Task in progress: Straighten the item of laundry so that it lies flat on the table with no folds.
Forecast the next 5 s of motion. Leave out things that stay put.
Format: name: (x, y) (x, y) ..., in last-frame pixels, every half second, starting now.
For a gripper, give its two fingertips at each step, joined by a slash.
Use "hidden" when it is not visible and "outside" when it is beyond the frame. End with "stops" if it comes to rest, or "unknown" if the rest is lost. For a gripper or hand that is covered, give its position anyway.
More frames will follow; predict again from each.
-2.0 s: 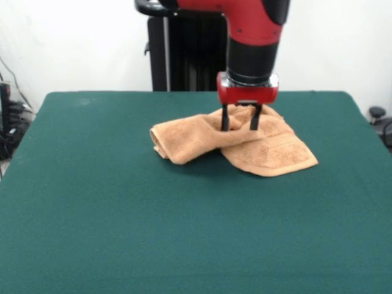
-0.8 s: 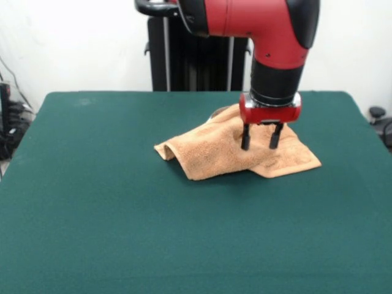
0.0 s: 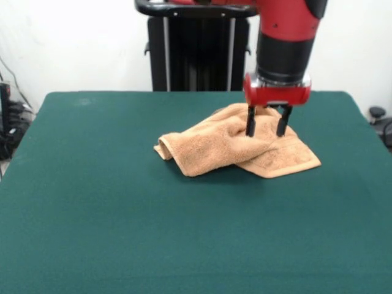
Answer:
gripper: (279, 135)/(256, 136) (300, 118)/(276, 119) (323, 120)/(299, 121) (322, 129)/(301, 131) (310, 148)/(289, 149) (308, 161)/(288, 162) (308, 161)/(288, 161) (309, 161)/(289, 161) (317, 159)/(297, 159) (333, 155)/(311, 155) (347, 156)/(325, 156)

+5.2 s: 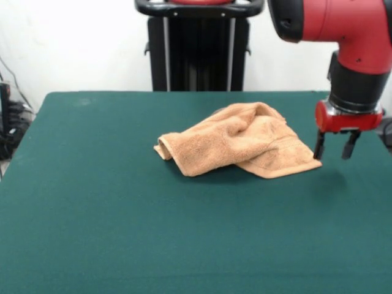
gripper: (345, 159)/(324, 159) (338, 172)/(317, 172) (338, 173)/(318, 173) (337, 168)/(316, 169) (331, 151)/(310, 151) (323, 144)/(302, 143) (319, 144)/(298, 144) (318, 146)/(298, 146) (314, 151)/(295, 150) stops

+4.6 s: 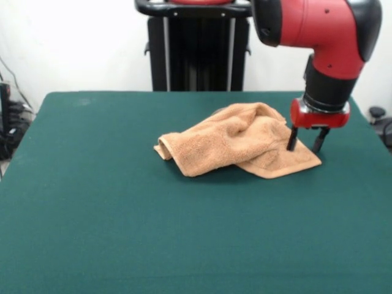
orange towel: (240, 142) (240, 142) (240, 142) (240, 142) (242, 142) (243, 143) (243, 143) (243, 143) (244, 143) (245, 143) (249, 144)
gripper: (314, 151)/(295, 151) (314, 151)/(295, 151) (314, 151)/(295, 151) (314, 152)/(295, 151) (307, 152)/(304, 152) (306, 152)/(306, 152) (306, 152)/(306, 152) (306, 153)/(306, 153) (307, 153)/(307, 153) (308, 151)/(308, 151) (312, 150)/(312, 150)

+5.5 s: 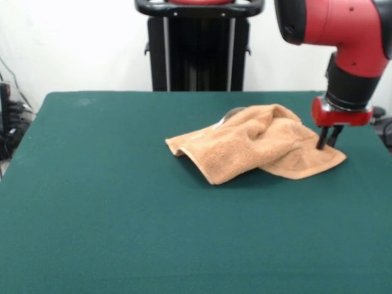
orange towel: (258, 144) (277, 144) (287, 143) (284, 144) (264, 144) (232, 144) (210, 142) (190, 140) (168, 137) (146, 133) (137, 131)
gripper: (325, 150)/(325, 150) (347, 149)/(347, 149) (357, 151)/(357, 151) (354, 153)/(354, 153) (320, 155)/(320, 155) (277, 150)/(277, 150) (258, 145)/(258, 145) (235, 144)/(235, 144) (206, 143)/(206, 143) (179, 141)/(179, 141) (174, 140)/(174, 140)

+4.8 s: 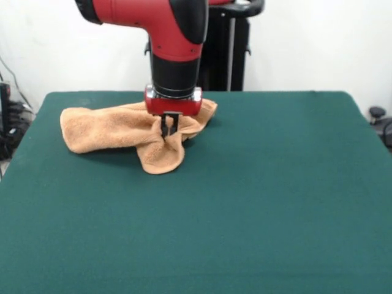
orange towel: (137, 131) (138, 131) (143, 131) (151, 132) (161, 133) (173, 135) (183, 137) (191, 139) (192, 139) (171, 140) (124, 130)
gripper: (171, 140)/(171, 140) (181, 142)/(181, 142) (201, 146)/(201, 146) (222, 150)/(222, 150) (236, 151)/(236, 151) (250, 152)/(250, 152) (261, 153)/(261, 153) (272, 157)/(272, 157) (272, 157)/(272, 157) (213, 148)/(213, 148) (154, 135)/(154, 135)

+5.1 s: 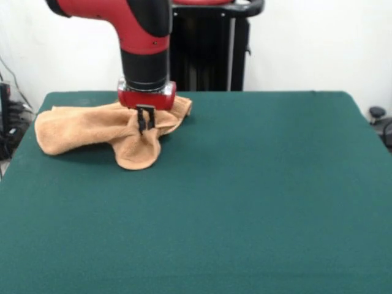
orange towel: (114, 128) (113, 128) (119, 129) (135, 131) (153, 135) (165, 137) (168, 138) (167, 139) (155, 137) (120, 127) (108, 126)
gripper: (151, 134)/(151, 134) (155, 135)/(155, 135) (189, 145)/(189, 145) (207, 151)/(207, 151) (229, 156)/(229, 156) (240, 160)/(240, 160) (247, 162)/(247, 162) (237, 159)/(237, 159) (216, 147)/(216, 147) (172, 125)/(172, 125) (154, 116)/(154, 116)

